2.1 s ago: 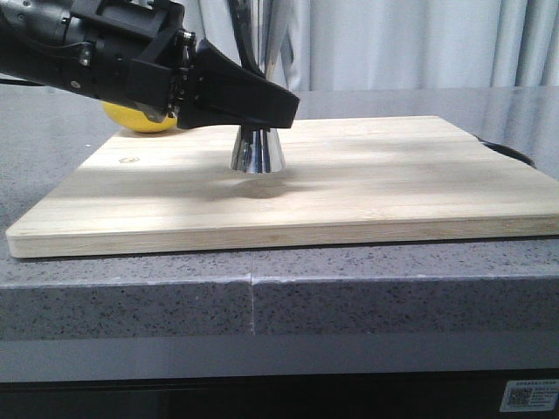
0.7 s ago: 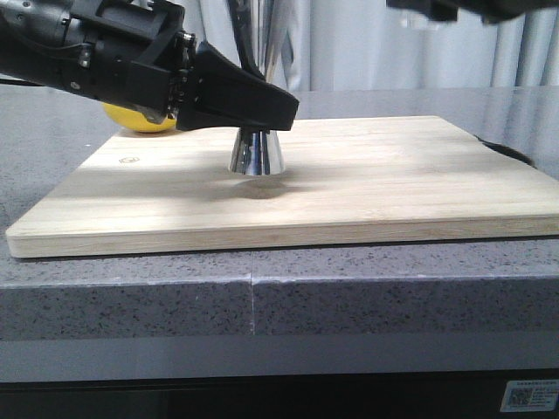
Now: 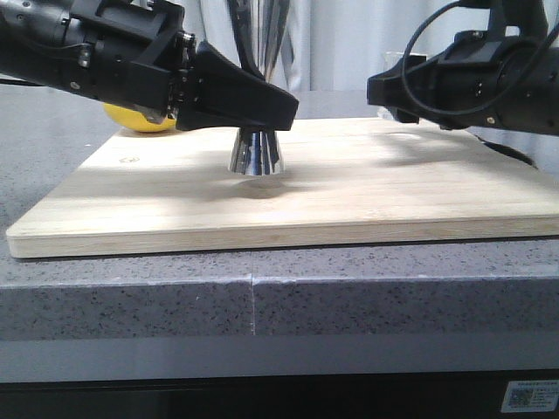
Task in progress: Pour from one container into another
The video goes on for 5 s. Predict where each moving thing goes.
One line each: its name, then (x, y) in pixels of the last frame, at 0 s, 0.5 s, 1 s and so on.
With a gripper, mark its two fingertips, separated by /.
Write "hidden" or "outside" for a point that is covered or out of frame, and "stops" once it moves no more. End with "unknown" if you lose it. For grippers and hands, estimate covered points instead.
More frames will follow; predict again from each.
small glass beaker: (404, 87) (410, 99) (411, 106) (408, 109) stops
robot's right gripper: (374, 88)/(405, 84) (387, 101)/(417, 97) (377, 111)/(407, 106) (375, 112)/(404, 106) (374, 113)/(403, 106) (371, 118)/(404, 110) (375, 116)/(409, 107) (378, 115)/(411, 106) (377, 124)/(420, 112) (388, 113)/(433, 101) (417, 94)/(466, 82)

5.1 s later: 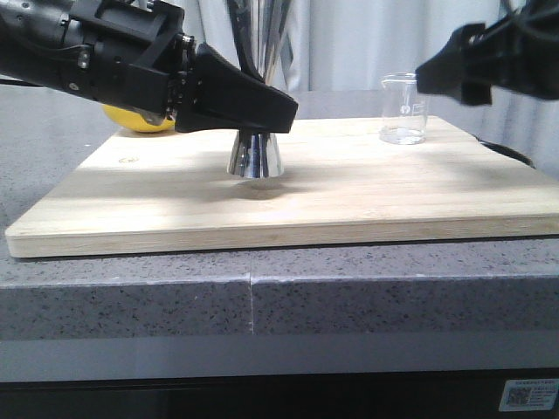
steel jigger: (258, 84) (243, 71) (227, 57) (226, 56) (230, 58) (229, 76) (230, 84) (231, 90) stops
robot's left gripper: (288, 112)/(289, 115) (289, 106)/(290, 109) (254, 77)/(256, 80) (254, 76)/(257, 79) (254, 73)/(257, 77) (254, 92)/(257, 95) (254, 100)/(258, 104) (256, 111)/(259, 115) stops
robot's right gripper: (425, 78)/(476, 66) outside outside stops

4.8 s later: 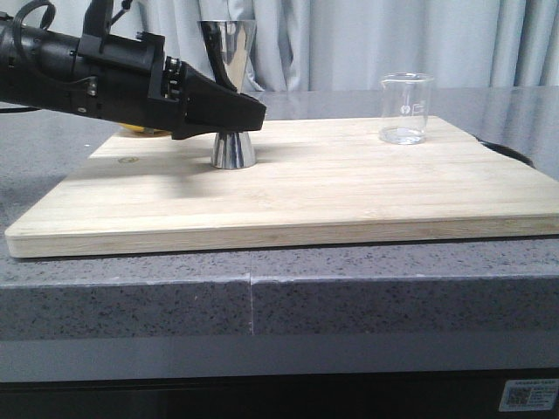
robot's left gripper: (256, 111)/(259, 115) (254, 109)/(261, 118) (253, 113)/(261, 121) (240, 120)/(247, 127) (228, 108)/(232, 114) (191, 90)/(193, 96) (132, 39)/(132, 44) outside outside outside outside

